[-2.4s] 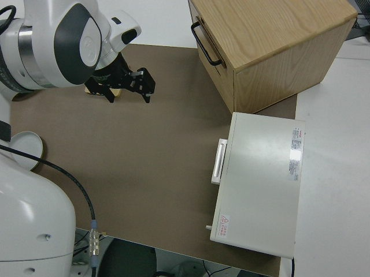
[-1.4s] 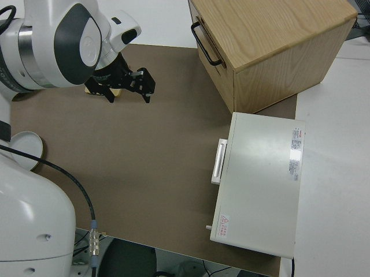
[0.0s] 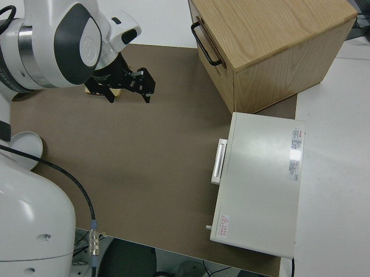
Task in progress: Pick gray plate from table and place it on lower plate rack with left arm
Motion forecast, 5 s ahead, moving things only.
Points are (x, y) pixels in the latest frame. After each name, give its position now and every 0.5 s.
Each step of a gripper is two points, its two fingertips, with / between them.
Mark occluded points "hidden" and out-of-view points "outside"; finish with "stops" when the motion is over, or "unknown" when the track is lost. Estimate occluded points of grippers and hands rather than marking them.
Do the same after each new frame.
gray plate: (24, 151) (24, 151) (24, 151) (24, 151) (24, 151) (25, 151) (28, 151) (29, 149) (27, 147) (26, 144) (18, 136)
left gripper: outside outside outside (17, 144)/(3, 155) (21, 146)/(6, 157) (21, 147)/(9, 156) (19, 145)/(11, 151) (16, 144)/(11, 148) (12, 143)/(8, 147) (9, 141)/(5, 145) outside

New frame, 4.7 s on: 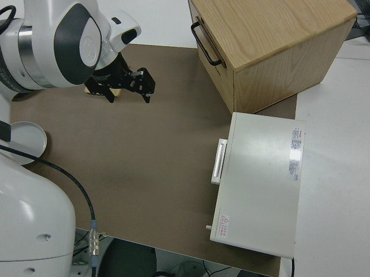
gray plate: (25, 143) (12, 130) (0, 117) hidden hidden hidden hidden hidden hidden hidden hidden

